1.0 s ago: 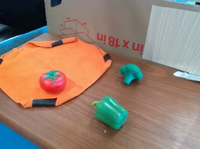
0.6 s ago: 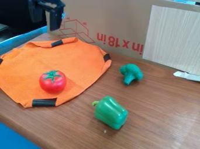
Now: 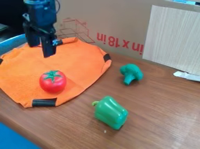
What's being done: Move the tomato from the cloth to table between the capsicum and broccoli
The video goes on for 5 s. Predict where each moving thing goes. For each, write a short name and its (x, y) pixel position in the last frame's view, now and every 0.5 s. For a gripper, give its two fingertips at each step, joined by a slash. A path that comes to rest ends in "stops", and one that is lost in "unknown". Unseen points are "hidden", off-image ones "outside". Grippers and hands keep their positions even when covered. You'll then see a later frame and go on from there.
red toy tomato: (53, 82) (53, 82) (53, 82) (53, 82) (54, 82) (54, 82) (70, 77) (94, 80) (118, 83) (119, 85) (119, 87)
black robot gripper: (34, 46)/(49, 56) (42, 57)/(56, 68) (47, 64)/(60, 76) (51, 70)/(62, 80) (54, 74)/(57, 76) (54, 74)/(57, 76) (69, 67)/(72, 69) (94, 71)/(97, 73) (119, 74)/(122, 76) (113, 63)/(123, 68) (108, 51)/(124, 60)

